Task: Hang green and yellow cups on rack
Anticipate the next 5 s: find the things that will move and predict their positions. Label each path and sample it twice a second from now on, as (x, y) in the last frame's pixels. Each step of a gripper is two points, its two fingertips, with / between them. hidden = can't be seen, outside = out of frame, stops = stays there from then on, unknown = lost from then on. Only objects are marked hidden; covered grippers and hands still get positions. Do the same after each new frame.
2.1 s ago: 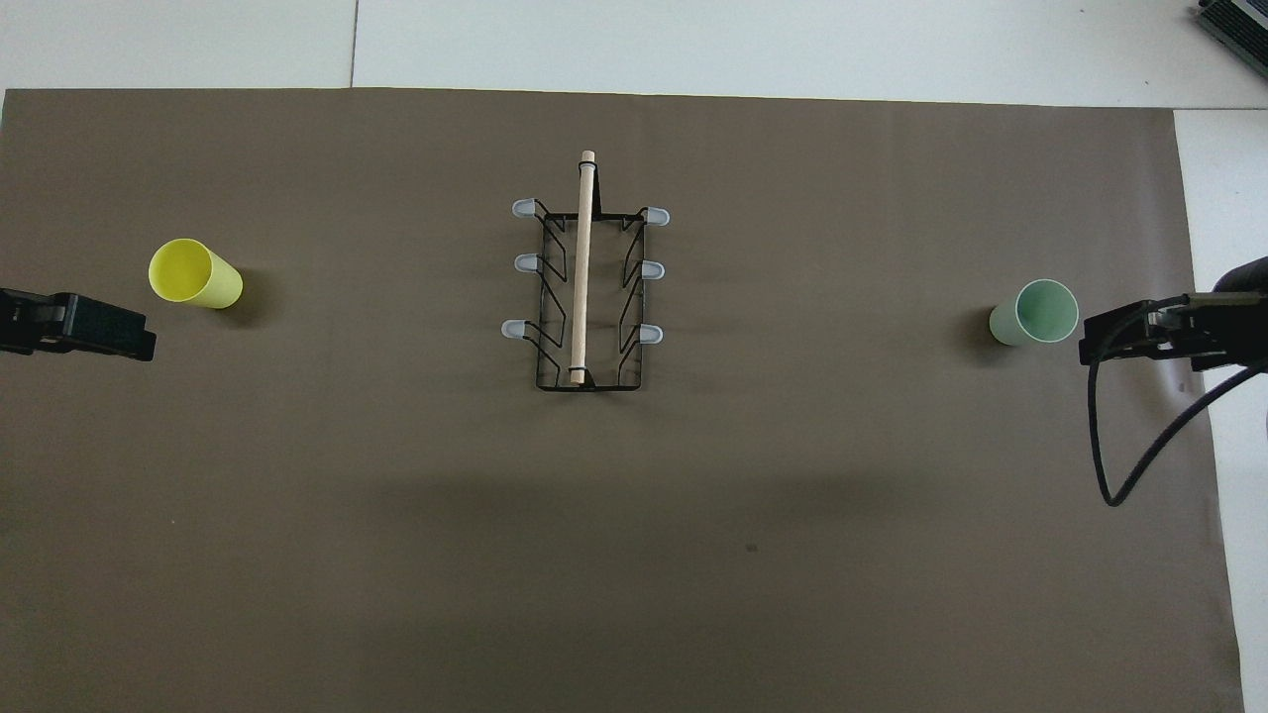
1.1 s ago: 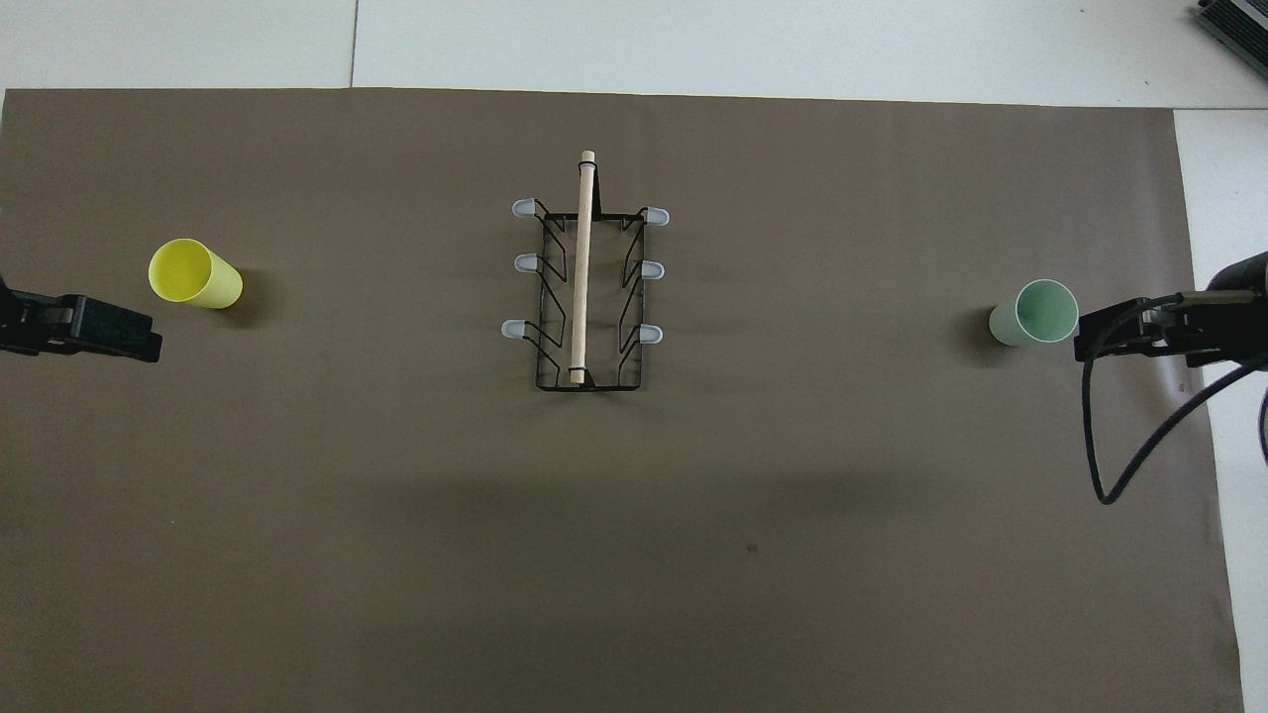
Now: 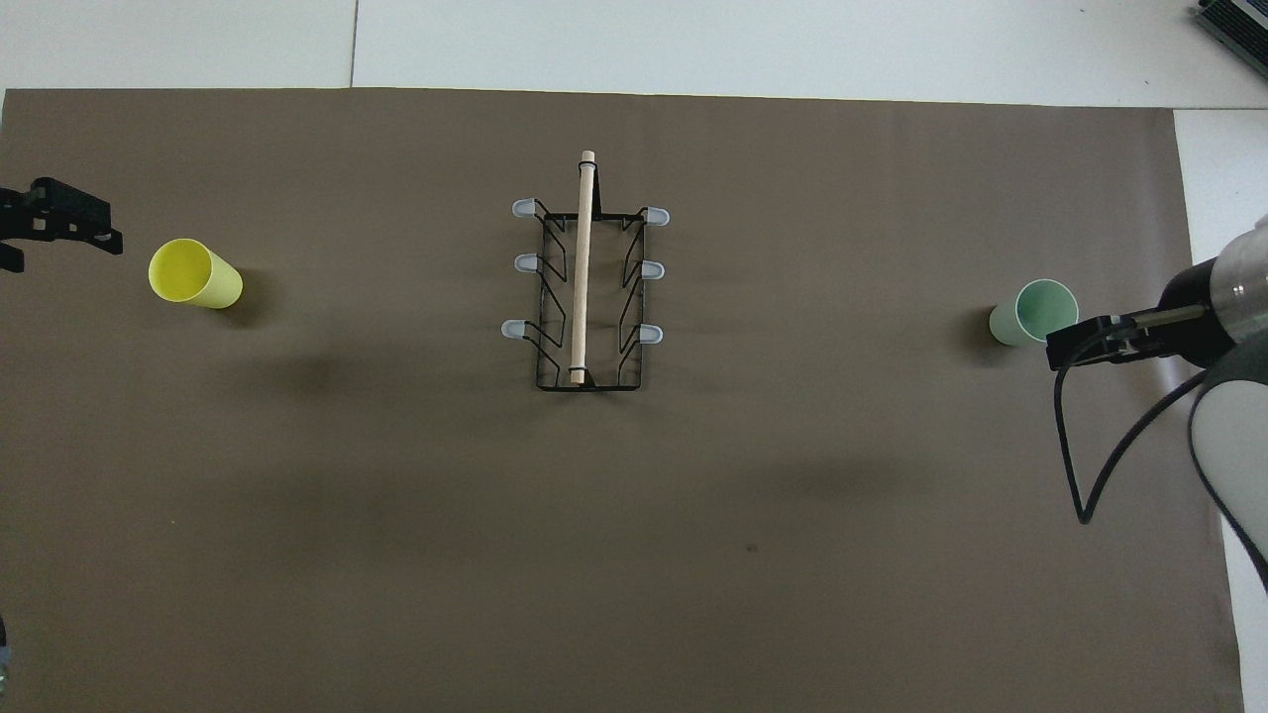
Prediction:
robot's left gripper: (110, 243)/(18, 261) (93, 209)/(19, 246) (114, 199)/(70, 262) (116, 223)/(99, 295) (136, 260)/(140, 329) (146, 274)/(165, 340) (158, 271)/(185, 331) (184, 257)/(217, 314) (194, 254)/(229, 309) (206, 247)/(242, 302) (223, 248)/(249, 287)
robot's right gripper: (1159, 346)/(1058, 357) (1080, 293)/(1009, 342) (1017, 253)/(987, 324) (990, 267)/(993, 338) (983, 280)/(997, 347) (1001, 286)/(1014, 353) (1014, 286)/(1028, 352) (1024, 281)/(1039, 346) (1027, 291)/(1038, 337) (1028, 282)/(1030, 331) (1066, 304)/(1045, 355)

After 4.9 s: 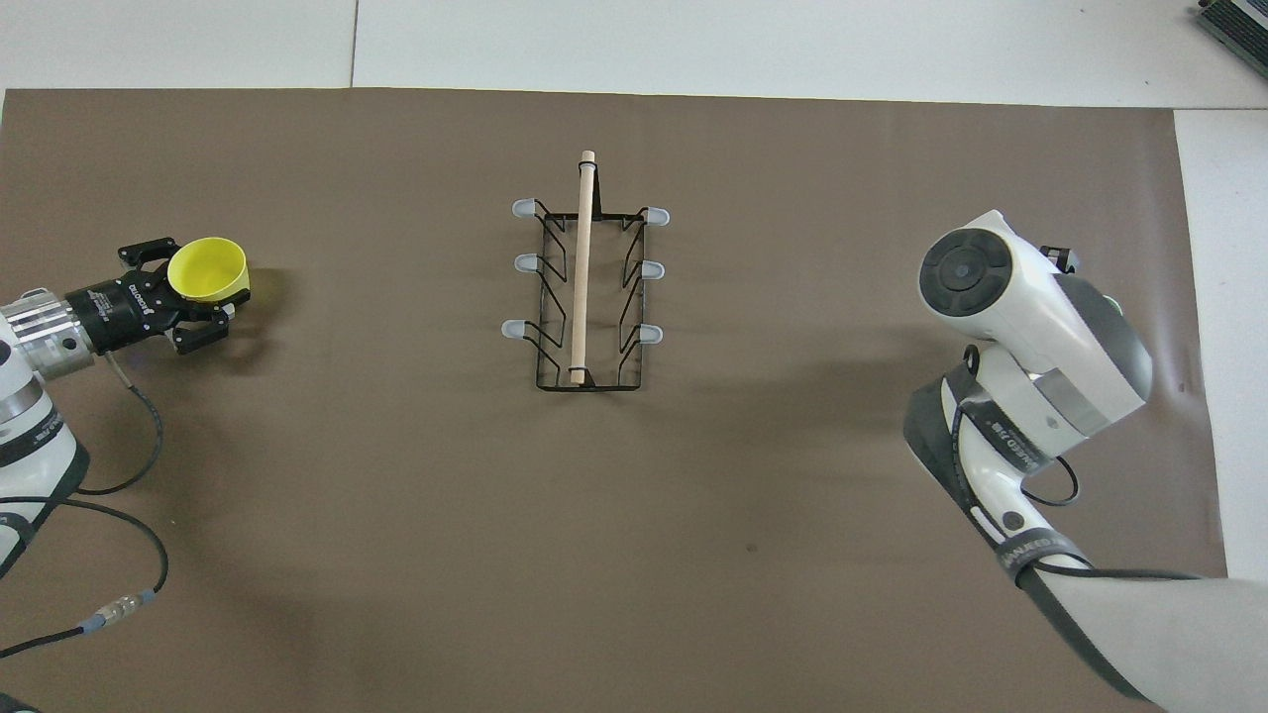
yellow cup: (210, 271) (183, 246) (124, 227) (131, 200) (192, 205) (293, 225) (394, 242) (447, 263) (466, 288) (472, 302) (487, 312)
green cup: hidden (1016, 321) (975, 299) (905, 277) (822, 290) (760, 307) (705, 315) (679, 314) (665, 318) (657, 312) (656, 310)
robot's left gripper: (221, 250)/(247, 289) (194, 221)/(224, 263) (133, 193)/(164, 245) (146, 158)/(167, 223) (183, 143)/(194, 212) (309, 172)/(282, 230) (401, 207)/(355, 251) (480, 236)/(421, 266) (498, 260)/(442, 288) (496, 267)/(443, 293) (518, 282)/(467, 307)
robot's right gripper: (1066, 297)/(1049, 349) (1032, 309)/(1000, 356) (976, 276)/(934, 318) (892, 248)/(853, 286) (821, 255)/(779, 289) (743, 282)/(703, 312) (702, 280)/(663, 312) (681, 274)/(641, 313) (661, 285)/(622, 324) (658, 272)/(618, 311) (657, 271)/(617, 311)

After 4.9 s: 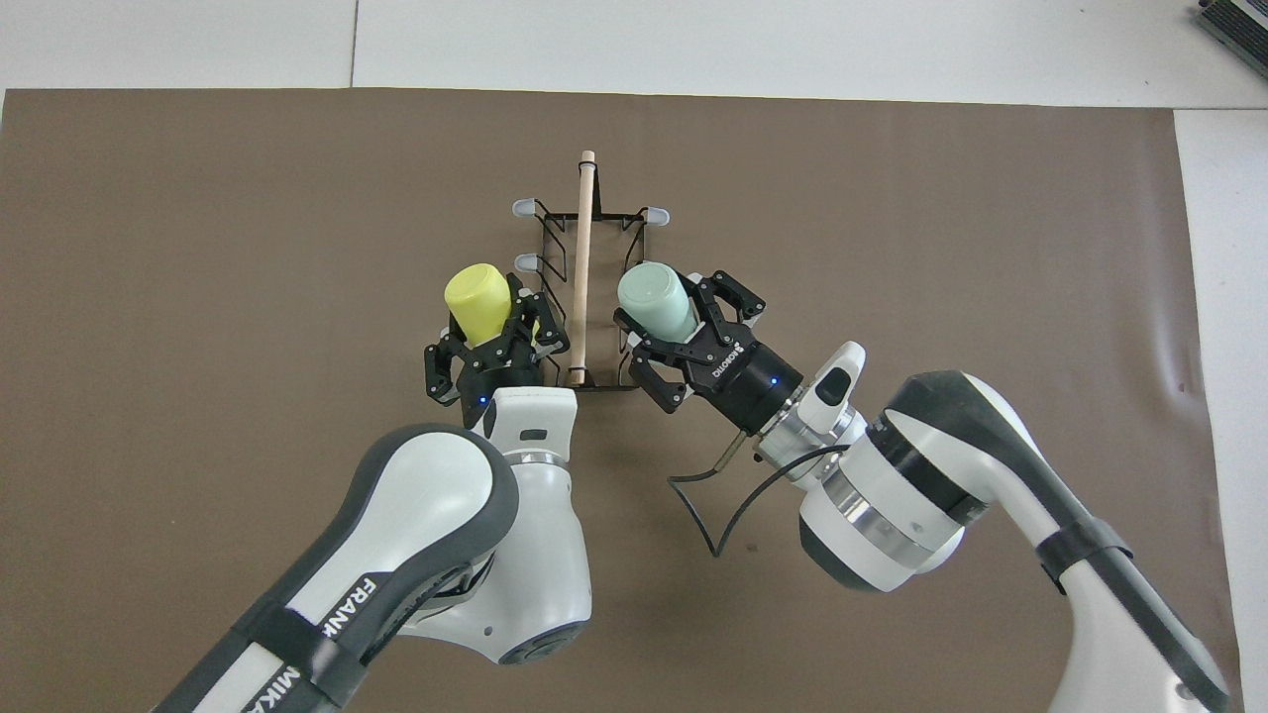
yellow cup: (481, 309) (504, 321) (516, 329) (527, 335) hidden (529, 335) stops
green cup: (656, 309) (656, 313) (650, 315) (646, 317) (647, 339) stops
robot's left gripper: (508, 276)/(457, 302) (529, 288)/(478, 314) (539, 280)/(469, 316) (539, 250)/(461, 284) (529, 241)/(443, 264) (480, 219)/(387, 225) (391, 219)/(292, 210) (276, 247)/(171, 232) (171, 286)/(67, 270) (126, 324)/(25, 311) (117, 333)/(9, 321)
robot's right gripper: (657, 270)/(617, 311) (656, 276)/(616, 316) (641, 276)/(602, 316) (648, 281)/(609, 319) (662, 279)/(607, 332) (711, 248)/(653, 302) (843, 204)/(784, 265) (973, 176)/(918, 244) (1025, 176)/(979, 251) (1064, 183)/(1024, 262) (1123, 219)/(1062, 291)

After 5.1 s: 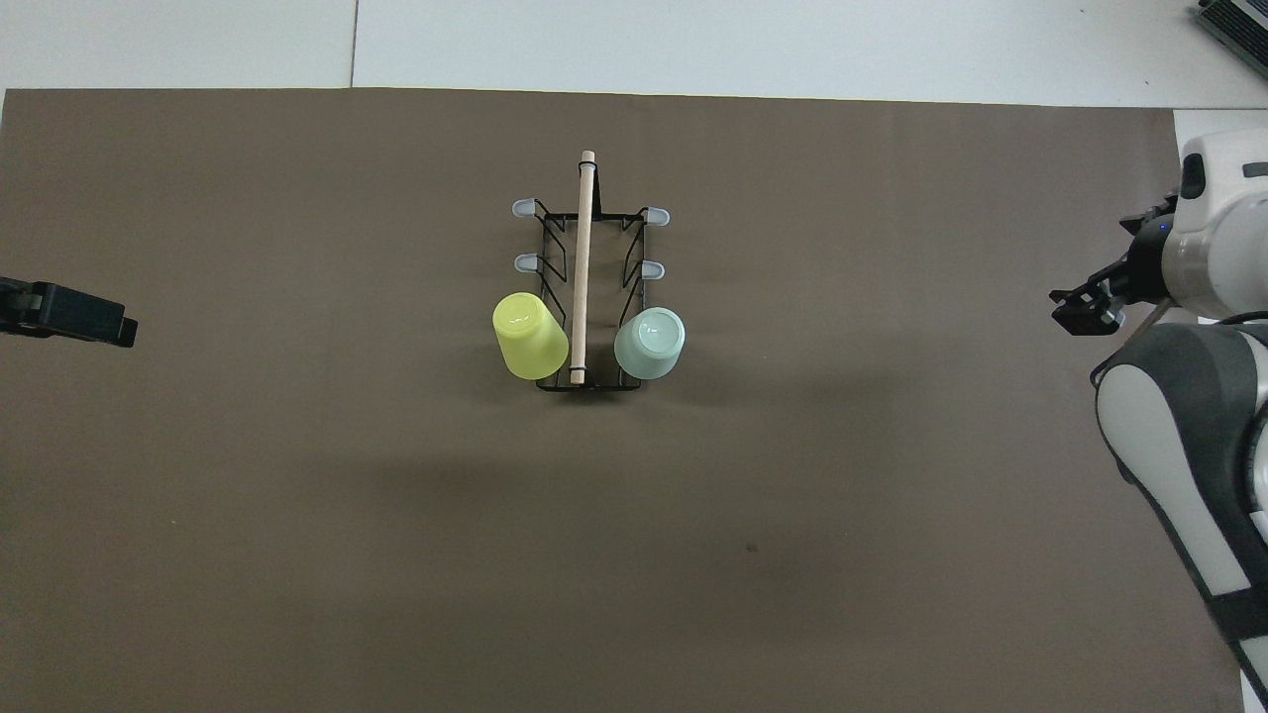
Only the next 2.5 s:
robot's right gripper: (1129, 227)/(1063, 295) (1169, 291)/(1068, 319) (1193, 343)/(1089, 334) (1195, 341)/(1090, 333) (1179, 356)/(1071, 354) (1196, 352)/(1089, 346)

